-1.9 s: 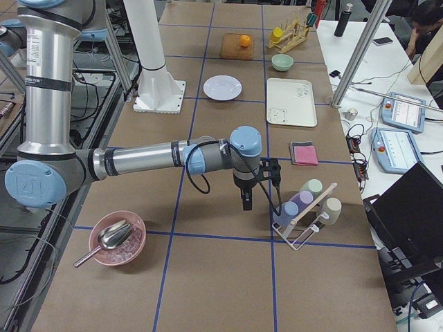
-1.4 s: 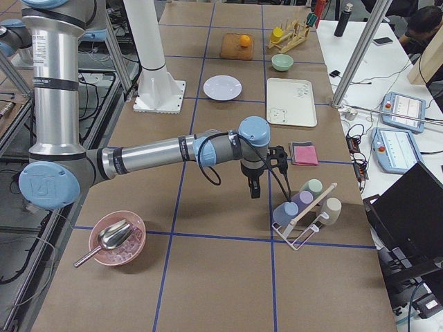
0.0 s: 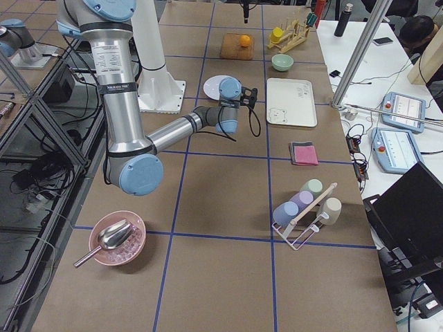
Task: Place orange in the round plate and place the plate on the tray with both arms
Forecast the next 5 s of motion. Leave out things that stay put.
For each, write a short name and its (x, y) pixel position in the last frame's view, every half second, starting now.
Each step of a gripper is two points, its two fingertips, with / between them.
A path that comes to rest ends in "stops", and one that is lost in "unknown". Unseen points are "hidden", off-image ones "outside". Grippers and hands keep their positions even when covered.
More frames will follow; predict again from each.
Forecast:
orange: (245, 41) (245, 41) (245, 41) (245, 41) (247, 43) (249, 46) (251, 50) (241, 63) (230, 76) (225, 80) (225, 81)
left gripper: (237, 100)/(241, 100) (231, 95)/(235, 95) (226, 90)/(230, 90) (223, 87)/(227, 87) (222, 88)/(226, 89) (222, 89)/(224, 91) (221, 91)/(222, 93) (220, 92)/(221, 96) stops
right gripper: (246, 24)/(246, 20) (246, 32)/(246, 28) (247, 40)/(247, 35) (248, 43)/(248, 38) (250, 47)/(250, 41) (252, 50)/(252, 45) (255, 54)/(255, 48) (244, 67)/(244, 62) (234, 80)/(234, 74) (230, 82)/(230, 76) (231, 76)/(231, 71)

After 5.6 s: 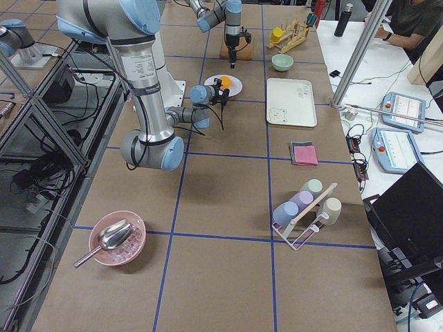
orange: (225, 82) (232, 76) (239, 70) (248, 66) (264, 75) (281, 84) (294, 91) stops
round white plate: (224, 86) (230, 80) (236, 73) (243, 69) (259, 78) (276, 86) (289, 94) (289, 95) stops
left gripper: (217, 92)/(218, 95) (223, 85)/(224, 88) (229, 78)/(230, 81) (236, 73)/(236, 75) (251, 79)/(251, 82) (267, 85)/(266, 88) (278, 91)/(277, 94) (273, 99)/(272, 99) (268, 106)/(266, 104) (283, 115)/(283, 112) (269, 159)/(269, 156)
right gripper: (233, 68)/(233, 64) (237, 56)/(237, 51) (241, 44)/(241, 39) (245, 32)/(245, 28) (247, 30)/(247, 26) (250, 28)/(250, 25) (251, 27)/(251, 23) (252, 26)/(252, 23) (252, 26)/(252, 22) (249, 19)/(249, 16) (244, 11)/(244, 8)

